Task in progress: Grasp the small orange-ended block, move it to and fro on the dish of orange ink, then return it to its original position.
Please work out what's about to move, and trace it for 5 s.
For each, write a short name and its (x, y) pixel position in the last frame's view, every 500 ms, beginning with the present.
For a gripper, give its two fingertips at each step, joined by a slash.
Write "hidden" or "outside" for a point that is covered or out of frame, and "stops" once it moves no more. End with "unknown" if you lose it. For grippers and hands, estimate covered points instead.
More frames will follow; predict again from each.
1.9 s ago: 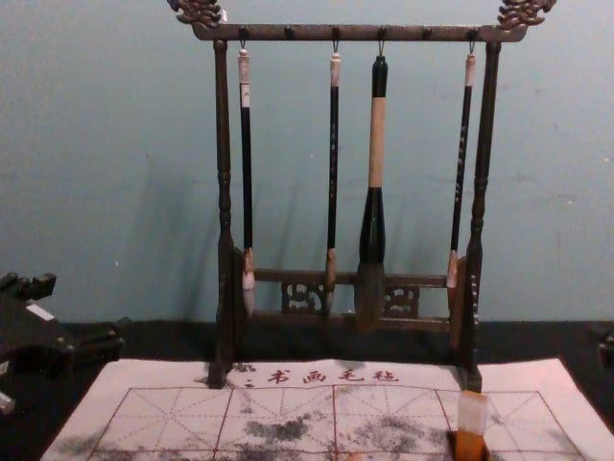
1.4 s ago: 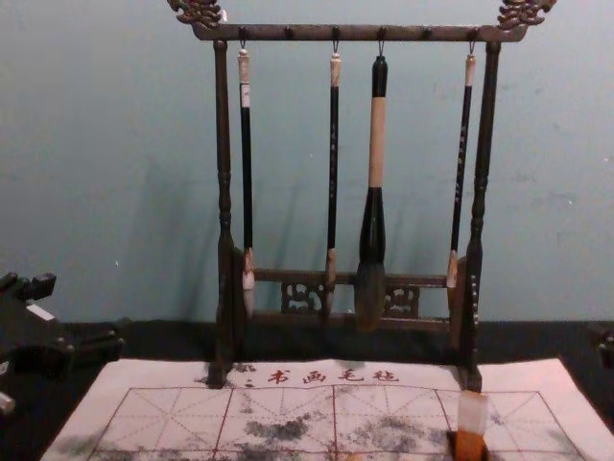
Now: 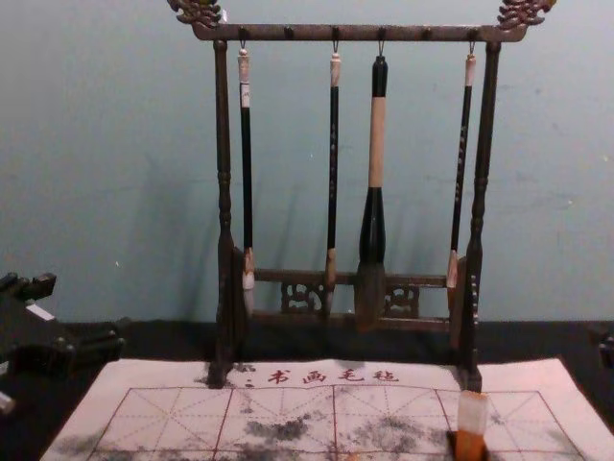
orange block with a taped end: (470, 435) (470, 435) (470, 435) (470, 435) (470, 435) (470, 435) (470, 435) (470, 435) (469, 436) (467, 436) (476, 385)
robot's right gripper: (596, 331)/outside (565, 365)/outside (495, 413)/(552, 385) (460, 401)/(514, 387) (447, 421)/(500, 404) (444, 421)/(496, 404) (445, 421)/(498, 403) (453, 417)/(489, 406) (468, 414)/(480, 410) (473, 413)/(479, 411) (482, 362)/(488, 359)

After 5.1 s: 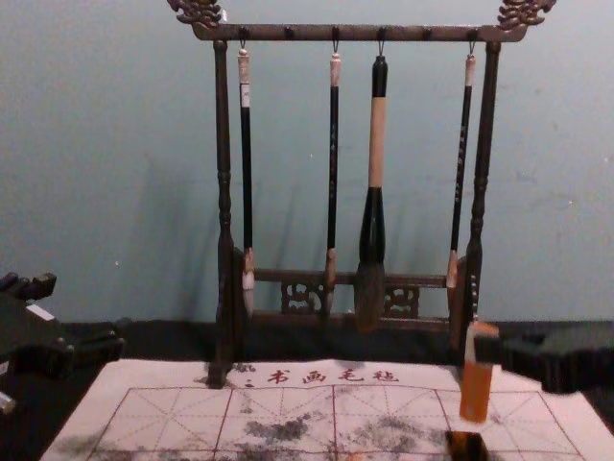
orange block with a taped end: (478, 373) (411, 385) (355, 402) (345, 432) (337, 439) (337, 442) (346, 442) (359, 448) (355, 457) (334, 459) (311, 459)
robot's right gripper: (484, 345)/(490, 342) (415, 311)/(421, 305) (354, 382)/(361, 376) (345, 410)/(351, 403) (337, 412)/(344, 405) (336, 415)/(343, 409) (345, 414)/(352, 407) (359, 420)/(365, 413) (355, 441)/(361, 434) (331, 451)/(337, 443) (308, 442)/(314, 435)

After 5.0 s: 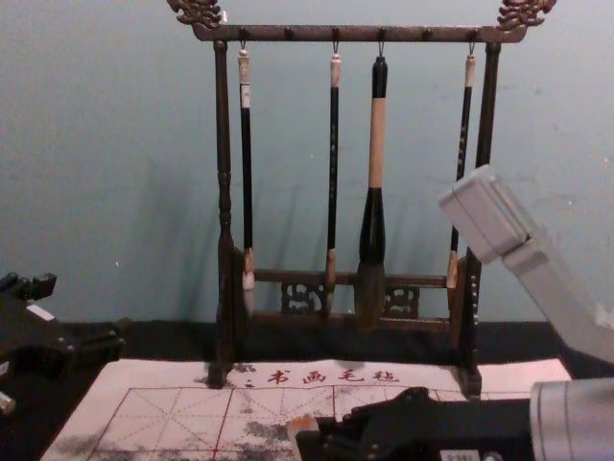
orange block with a taped end: (311, 459) (318, 450) (329, 435) (337, 443) (350, 446) (359, 453) (341, 459) (313, 456) (296, 449) (306, 441) (329, 434)
robot's right gripper: (308, 442)/(314, 435) (312, 421)/(318, 414) (324, 407)/(330, 400) (333, 414)/(339, 408) (347, 419)/(353, 412) (356, 430)/(363, 423) (340, 444)/(347, 437) (303, 444)/(310, 437) (293, 419)/(300, 413) (301, 411)/(309, 405) (325, 404)/(332, 398)

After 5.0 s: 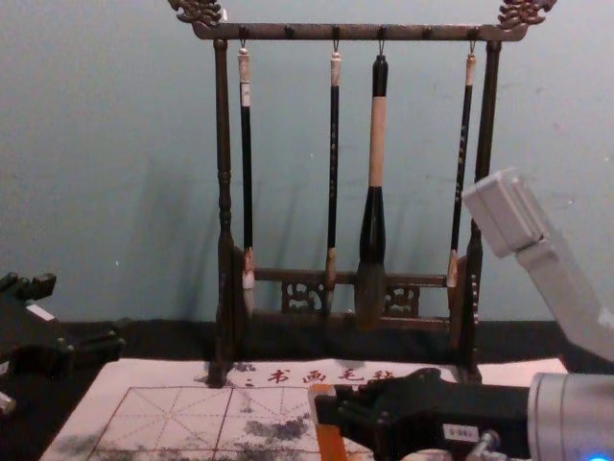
orange block with a taped end: (329, 434) (334, 444) (339, 454) (325, 457) (307, 448) (307, 440) (320, 433) (328, 428) (327, 423) (328, 409) (330, 356)
robot's right gripper: (325, 404)/(332, 398) (344, 409)/(351, 403) (346, 425)/(353, 419) (320, 436)/(327, 429) (298, 422)/(305, 416) (300, 407)/(307, 401) (319, 400)/(326, 395) (324, 398)/(331, 393) (323, 397)/(330, 392) (322, 384)/(329, 378) (322, 338)/(329, 333)

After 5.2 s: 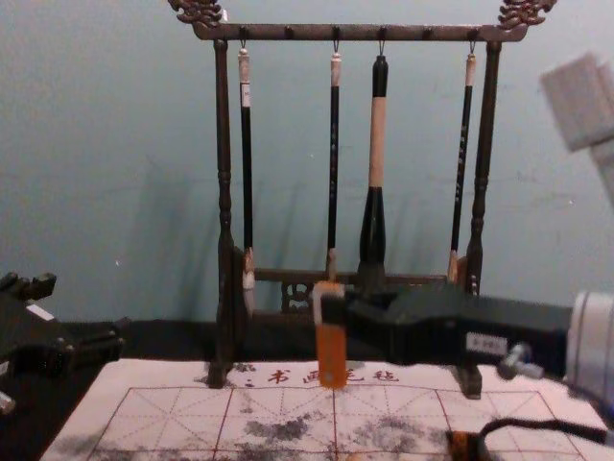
orange block with a taped end: (331, 335) (384, 251) (451, 297) (489, 360) (485, 388) (475, 400) (470, 408) (467, 422) (467, 433) (466, 437) (472, 438)
robot's right gripper: (333, 301)/(340, 296) (395, 213)/(403, 210) (465, 272)/(472, 269) (498, 326)/(506, 324) (493, 357)/(501, 354) (479, 366)/(487, 363) (475, 372)/(483, 370) (470, 396)/(479, 393) (469, 408)/(477, 405) (468, 412)/(477, 408) (452, 415)/(484, 402)

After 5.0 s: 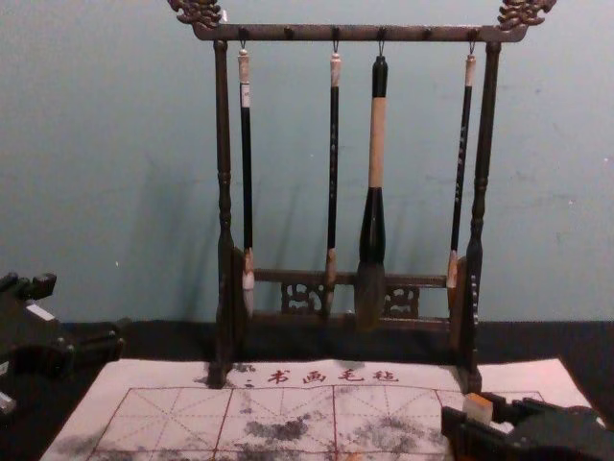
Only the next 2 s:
robot's right gripper: (452, 415)/(484, 402) (437, 422)/(499, 396) (484, 301)/(557, 279) (562, 367)/outside (559, 385)/outside

